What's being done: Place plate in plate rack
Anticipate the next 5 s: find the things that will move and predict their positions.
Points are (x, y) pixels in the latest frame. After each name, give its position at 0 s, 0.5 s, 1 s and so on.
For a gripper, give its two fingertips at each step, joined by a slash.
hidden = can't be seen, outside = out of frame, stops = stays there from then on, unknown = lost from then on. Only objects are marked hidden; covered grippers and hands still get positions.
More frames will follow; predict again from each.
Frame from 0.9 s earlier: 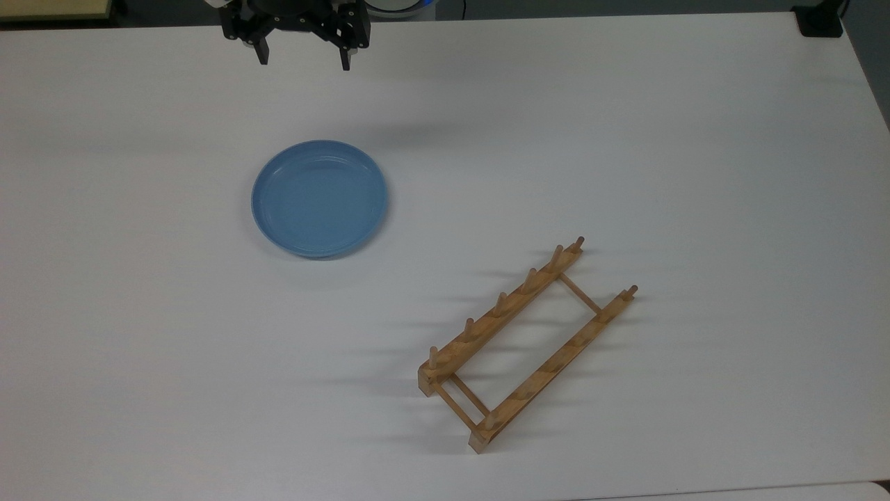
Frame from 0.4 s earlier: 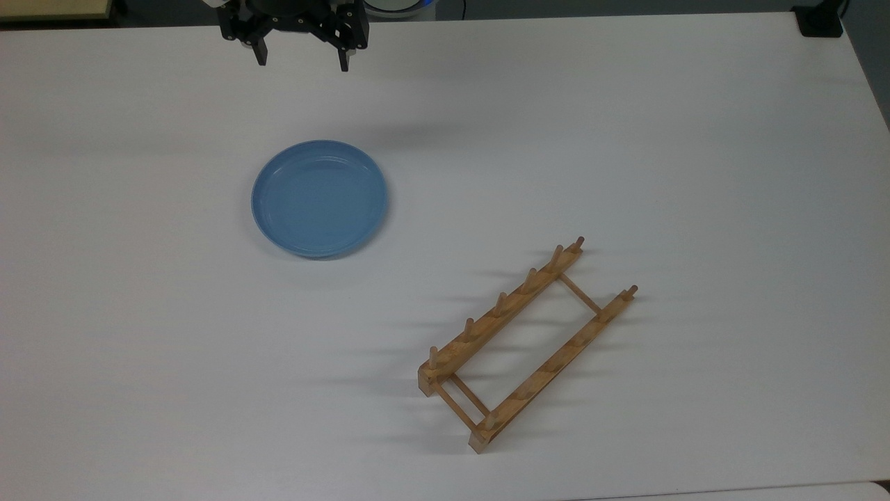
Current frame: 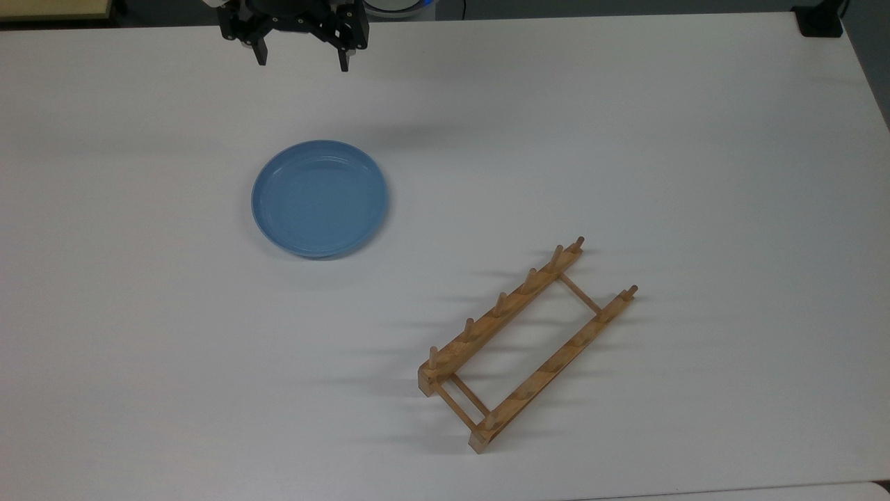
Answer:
blue plate: (318, 199) (318, 199) (318, 199) (318, 199) (318, 199) (318, 199) (320, 204) (318, 213) (317, 206) (354, 203) (469, 217)
gripper: (268, 60)/(342, 66) (265, 71)/(340, 78) (262, 87)/(336, 95) (240, 116)/(308, 116) (223, 175)/(281, 170) (228, 214)/(275, 209) (253, 224)/(266, 222) (253, 224)/(260, 223) (229, 203)/(233, 203) (265, 186)/(270, 186) (407, 187)/(411, 188)

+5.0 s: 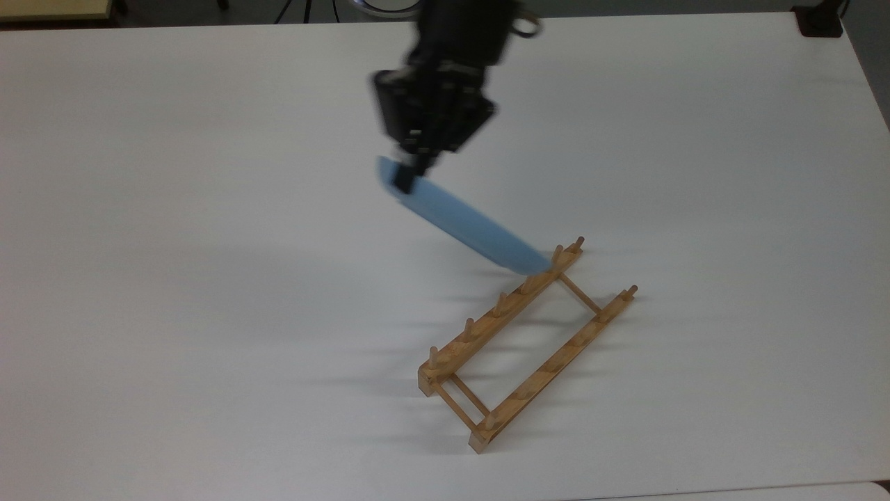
blue plate: (464, 216) (528, 239) (579, 245) (586, 249) (582, 244) (572, 246) (569, 257) (589, 257) (589, 261) (575, 274) (563, 281)
gripper: (389, 187)/(394, 187) (484, 208)/(487, 209) (546, 220)/(549, 221) (562, 227)/(564, 228) (580, 196)/(581, 197) (548, 211)/(550, 212) (551, 222)/(569, 238) (571, 209)/(609, 239) (560, 211)/(601, 243) (514, 231)/(559, 262) (489, 232)/(539, 267)

